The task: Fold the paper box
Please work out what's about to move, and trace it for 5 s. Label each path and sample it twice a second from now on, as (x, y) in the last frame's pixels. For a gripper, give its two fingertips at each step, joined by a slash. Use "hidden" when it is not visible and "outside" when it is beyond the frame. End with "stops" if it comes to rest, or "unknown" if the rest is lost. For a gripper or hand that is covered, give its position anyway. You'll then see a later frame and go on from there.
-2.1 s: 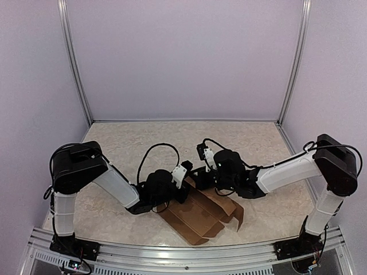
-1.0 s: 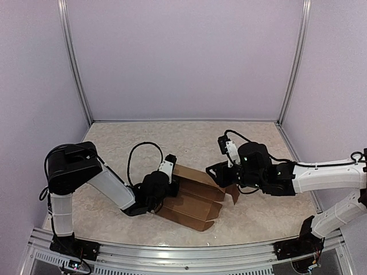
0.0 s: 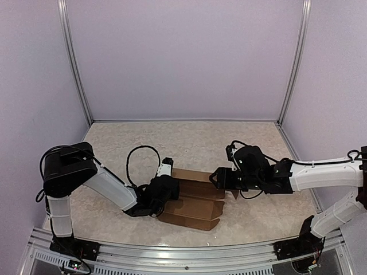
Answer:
brown cardboard box: (193, 198) (193, 197) (193, 196) (193, 194) (189, 178) (185, 162) (184, 160) (183, 160) (183, 160) (184, 161) (185, 163)
robot's left gripper: (172, 178)/(173, 178) (172, 178)/(173, 178) (173, 177)/(173, 177) (172, 176)/(173, 176) (161, 162)/(162, 162) (168, 154)/(168, 154) (171, 154)/(172, 154) stops
robot's right gripper: (211, 177)/(223, 178) (208, 173)/(219, 176) (209, 172)/(215, 175) (210, 167)/(219, 171) (234, 152)/(244, 156) (230, 164)/(240, 168) (216, 157)/(223, 162) (212, 154)/(216, 158) (213, 151)/(217, 155) (210, 149)/(213, 153) (210, 152)/(210, 153)

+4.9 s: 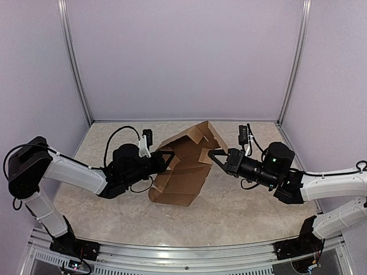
brown cardboard box: (185, 163) (185, 164) (180, 164) (177, 170) (175, 172) stops
robot's left gripper: (173, 154)/(173, 154) (172, 152)/(173, 152) (163, 146)/(163, 146) (159, 148)/(160, 148) (158, 147)/(159, 148) (158, 149)/(159, 149) (159, 151)/(160, 151) (157, 149)/(158, 149) (155, 150)/(156, 150) (155, 151)/(156, 151) (153, 153)/(154, 153)
robot's right gripper: (210, 152)/(210, 153) (211, 151)/(214, 155) (229, 158)/(236, 157) (233, 149)/(240, 142) (220, 158)/(225, 149) (213, 163)/(218, 152) (211, 158)/(217, 148) (201, 160)/(209, 150) (196, 156)/(207, 147) (195, 158)/(206, 151) (196, 155)/(202, 152)

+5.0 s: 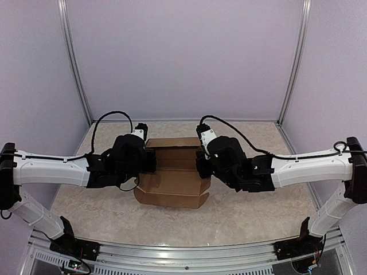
brown cardboard box: (173, 173) (171, 171) (172, 174) (177, 185) (180, 195) (179, 200) (178, 206) (178, 209) stops
robot's left gripper: (153, 152)/(154, 152) (151, 153)/(152, 153) (147, 152)/(156, 151) (142, 157)/(160, 158) (136, 149)/(152, 152) (164, 161)/(166, 161) (180, 166)/(180, 166) (184, 173)/(184, 173) (186, 176)/(186, 176) stops
robot's right gripper: (196, 154)/(202, 152) (197, 150)/(198, 150) (194, 147)/(195, 147) (194, 151)/(195, 151) (188, 167)/(188, 166) (179, 176)/(179, 175) (179, 181)/(179, 181) (179, 181)/(180, 180) (178, 185)/(183, 180) stops

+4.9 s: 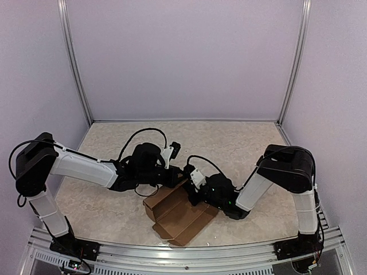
robot's left gripper: (187, 176)/(187, 176) (187, 176)/(187, 176) (187, 176)/(187, 176) (186, 175)/(186, 175) (185, 174)/(185, 174) (183, 171)/(184, 171) (162, 157)/(176, 160) (142, 162)/(162, 166) (138, 165)/(157, 169) stops
robot's right gripper: (181, 184)/(183, 182) (180, 183)/(183, 180) (180, 182)/(183, 179) (181, 185)/(192, 174) (193, 189)/(206, 175) (208, 182)/(227, 169) (218, 192)/(232, 188) (210, 220)/(223, 220) (203, 218)/(212, 221) (205, 208)/(213, 211) (202, 203)/(208, 206)

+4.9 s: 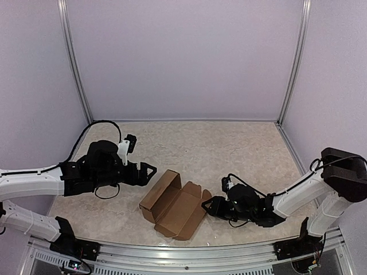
brown cardboard box: (174, 206) (173, 205) (172, 204) (169, 201) (176, 192) (197, 189) (205, 185) (198, 184) stops
robot's left gripper: (136, 166)/(156, 169) (136, 166)/(156, 169) (136, 164)/(156, 167) (130, 161)/(150, 164) (114, 148)/(133, 149) (113, 149)/(132, 151) (113, 152)/(133, 155) (116, 157)/(136, 162) (130, 163)/(149, 170) (154, 172)/(165, 181) (163, 177)/(169, 181)
robot's right gripper: (203, 204)/(209, 206) (200, 202)/(205, 205) (200, 201)/(202, 202) (196, 189)/(196, 189) (195, 170)/(195, 170) (202, 159)/(202, 159) (196, 161)/(196, 161) (181, 165)/(181, 163) (191, 172)/(192, 155) (224, 162)/(234, 142) (230, 169)/(242, 157)

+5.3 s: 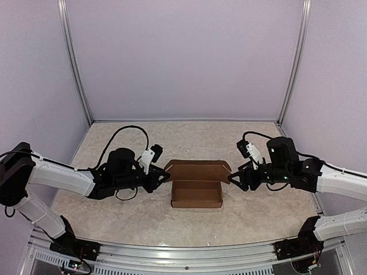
robot's left gripper: (165, 172)/(169, 175) (167, 171)/(169, 173) (168, 172)/(168, 172) (167, 172)/(167, 172) (168, 172)/(169, 172) (168, 172)/(168, 172) (169, 174)/(170, 175) (170, 176)/(170, 176) (173, 179)/(174, 180) (175, 179)/(175, 180) (177, 181)/(178, 181)
robot's right gripper: (229, 178)/(239, 169) (226, 175)/(233, 170) (225, 176)/(229, 174) (225, 172)/(228, 170) (227, 172)/(227, 172) (224, 177)/(224, 177) (221, 179)/(221, 179) (219, 183)/(219, 183) (220, 186)/(220, 186) (218, 188)/(219, 188) (219, 189)/(219, 189)

